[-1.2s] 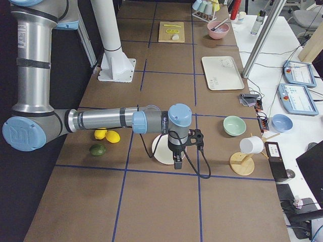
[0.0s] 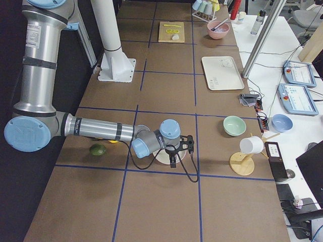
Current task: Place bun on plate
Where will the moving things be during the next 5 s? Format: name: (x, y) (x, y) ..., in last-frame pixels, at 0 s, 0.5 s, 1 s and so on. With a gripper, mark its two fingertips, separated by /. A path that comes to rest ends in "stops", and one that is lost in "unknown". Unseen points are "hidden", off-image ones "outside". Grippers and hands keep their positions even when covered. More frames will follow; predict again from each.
round cream plate: (169, 149) (170, 143) (171, 136) (173, 130) (179, 90) (175, 75) (171, 70) stops
robot's right gripper: (173, 149)/(174, 164) (169, 156)/(169, 170) (170, 160)/(170, 164) (174, 145)/(174, 146) (180, 106)/(180, 106) (176, 80)/(176, 81) (169, 76)/(169, 77) (168, 78)/(168, 78) (169, 76)/(168, 82) (178, 77)/(175, 86) (190, 97)/(191, 108)

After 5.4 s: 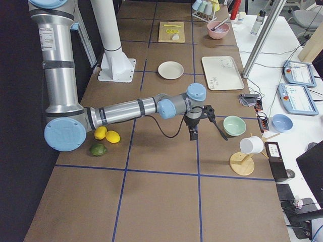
small white bun: (175, 37) (175, 37) (175, 37) (175, 37) (175, 37) (175, 37) (175, 40) (175, 46) (174, 52) (173, 59) (171, 65)
robot's left gripper: outside outside (185, 11)/(183, 15) (181, 23)/(181, 28) (176, 31)/(176, 37) (174, 35)/(174, 40) (174, 38)/(173, 40) (176, 40)/(176, 42) (174, 50)/(174, 52) (169, 65)/(170, 67) (167, 69)/(168, 73)
robot's right gripper: (187, 126)/(191, 140) (171, 151)/(175, 168) (165, 154)/(168, 171) (163, 156)/(165, 173) (162, 156)/(165, 174) stops

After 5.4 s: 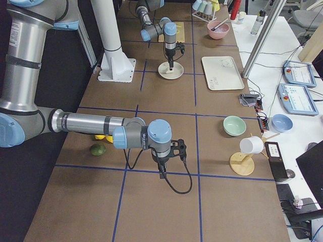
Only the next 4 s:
robot's left gripper: (169, 63)/(170, 70) (172, 46)/(170, 52) (177, 25)/(173, 29) (177, 3)/(174, 7) outside/(173, 1) outside stops

